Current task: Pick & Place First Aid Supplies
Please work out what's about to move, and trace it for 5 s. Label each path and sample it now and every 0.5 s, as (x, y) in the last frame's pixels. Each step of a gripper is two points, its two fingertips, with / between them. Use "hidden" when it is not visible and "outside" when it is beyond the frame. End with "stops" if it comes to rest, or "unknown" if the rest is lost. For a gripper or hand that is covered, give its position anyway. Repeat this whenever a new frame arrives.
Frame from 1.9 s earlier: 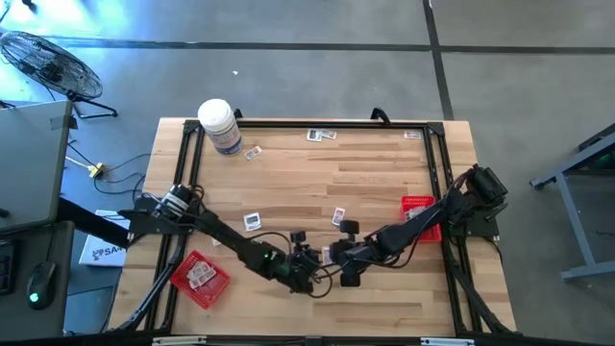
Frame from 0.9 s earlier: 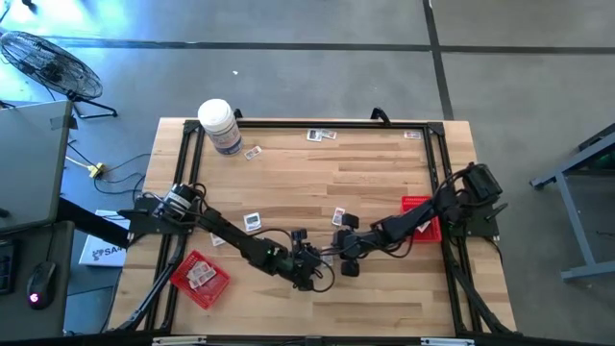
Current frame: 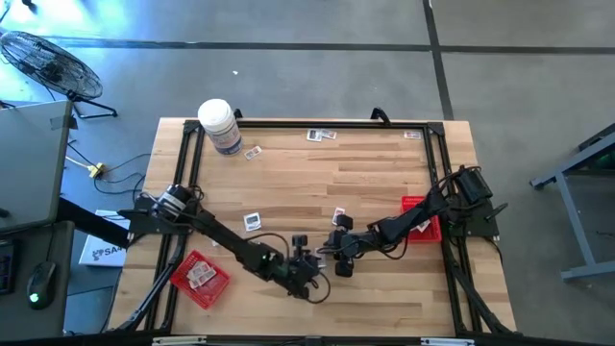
small white sachet with red print: (321, 259) (320, 257) (320, 257) (320, 255) (312, 253) (298, 253) hidden hidden hidden hidden hidden
robot's left gripper: (321, 259)/(321, 267) (319, 263)/(319, 270) (320, 257)/(321, 265) (319, 259)/(319, 259) (320, 255)/(320, 255) (285, 257)/(285, 257) (217, 274)/(217, 274) (202, 271)/(202, 271) (207, 261)/(211, 270) (236, 234)/(241, 245) (245, 221)/(251, 230)
robot's right gripper: (325, 250)/(325, 243) (324, 249)/(325, 243) (324, 251)/(324, 244) (327, 249)/(328, 243) (334, 252)/(334, 245) (334, 250)/(335, 243) (333, 247)/(334, 240) (333, 251)/(333, 244) (332, 249)/(332, 242) (330, 237)/(331, 231) (333, 231)/(334, 224)

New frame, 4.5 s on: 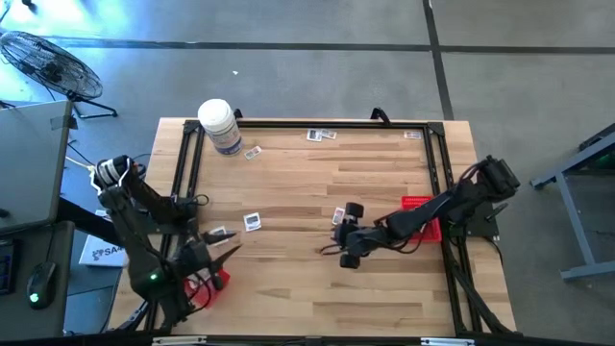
small white sachet with red print: (338, 216) (338, 216) (338, 216) (338, 216) (338, 216) (338, 216) (338, 215) (336, 215) (331, 220) (324, 229) hidden
robot's left gripper: (236, 234)/(241, 245) (245, 221)/(251, 230) (249, 207)/(256, 215) (265, 207)/(271, 215) (279, 205)/(284, 213) (286, 207)/(290, 215) (286, 208)/(290, 216) (287, 206)/(292, 214) (307, 220)/(308, 229) (313, 221)/(316, 235) (323, 226)/(324, 239)
robot's right gripper: (330, 237)/(331, 231) (333, 231)/(334, 224) (337, 231)/(338, 224) (340, 227)/(342, 219) (335, 228)/(337, 219) (329, 226)/(331, 217) (332, 222)/(334, 216) (333, 219)/(333, 219) (325, 229)/(325, 228) (322, 232)/(322, 232) (321, 237)/(321, 237)

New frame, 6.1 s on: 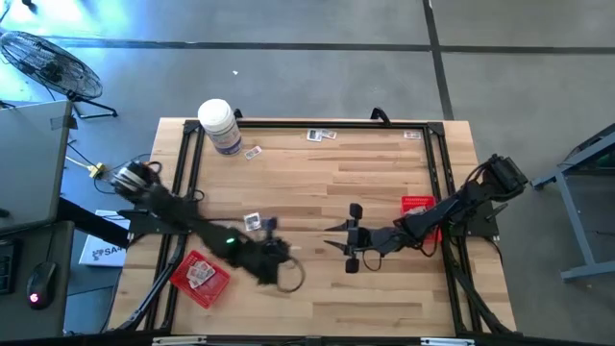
robot's left gripper: (290, 246)/(290, 246) (207, 270)/(207, 270) (192, 269)/(193, 270) (194, 273)/(198, 282) (241, 244)/(245, 254) (256, 220)/(261, 228) (265, 214)/(271, 221) (261, 217)/(267, 224) (259, 215)/(264, 222) (258, 206)/(265, 210) (256, 211)/(263, 216)

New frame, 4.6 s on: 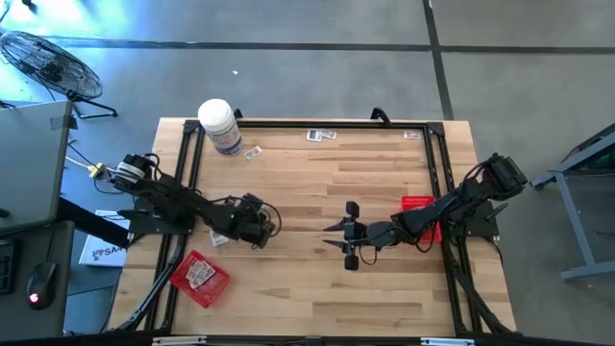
robot's left gripper: (257, 208)/(264, 212) (254, 213)/(261, 218) (251, 222)/(257, 227) (249, 232)/(255, 238) (248, 238)/(254, 244) (251, 229)/(257, 236) (253, 223)/(259, 229) (250, 226)/(256, 230) (253, 228)/(254, 228) (262, 230)/(262, 230) (290, 232)/(290, 232)

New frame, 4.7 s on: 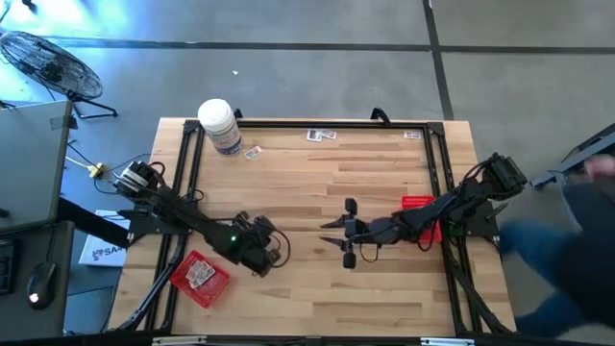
square white and blue wipe packet: hidden hidden (311, 251) (314, 250) (319, 250) hidden hidden hidden hidden (418, 222) (418, 222)
robot's left gripper: (270, 232)/(270, 232) (310, 243)/(310, 243) (316, 258)/(316, 258) (320, 257)/(320, 257) (321, 250)/(321, 251) (303, 238)/(303, 247) (292, 231)/(293, 240) stops
robot's right gripper: (319, 237)/(320, 228) (323, 259)/(321, 249) (320, 263)/(317, 249) (319, 259)/(317, 248) (318, 252)/(318, 251) (348, 225)/(348, 225) (413, 207)/(413, 206) (422, 217)/(422, 217) (418, 221)/(421, 217) (390, 200)/(393, 196) (330, 179)/(332, 174)

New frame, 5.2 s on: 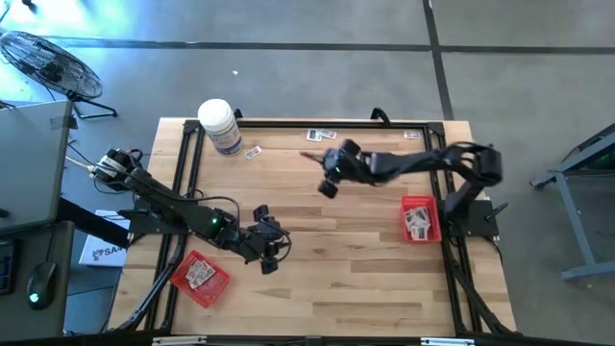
small white sachet with red print: (328, 134) hidden hidden hidden (334, 148) (340, 161) hidden hidden hidden (314, 229) (319, 242)
robot's left gripper: (289, 234)/(291, 243) (288, 234)/(289, 242) (288, 233)/(289, 242) (288, 233)/(290, 242) (277, 240)/(277, 249) (265, 260)/(265, 269) (266, 257)/(266, 267) (267, 256)/(266, 266) (268, 255)/(268, 265) (271, 245)/(272, 255) (295, 237)/(295, 245)
robot's right gripper: (324, 168)/(326, 164) (323, 140)/(326, 138) (327, 133)/(330, 131) (327, 141)/(330, 139) (345, 170)/(348, 167) (338, 207)/(339, 203) (337, 163)/(339, 160) (341, 165)/(344, 163) (328, 194)/(330, 191) (314, 231)/(315, 228) (326, 237)/(327, 233)

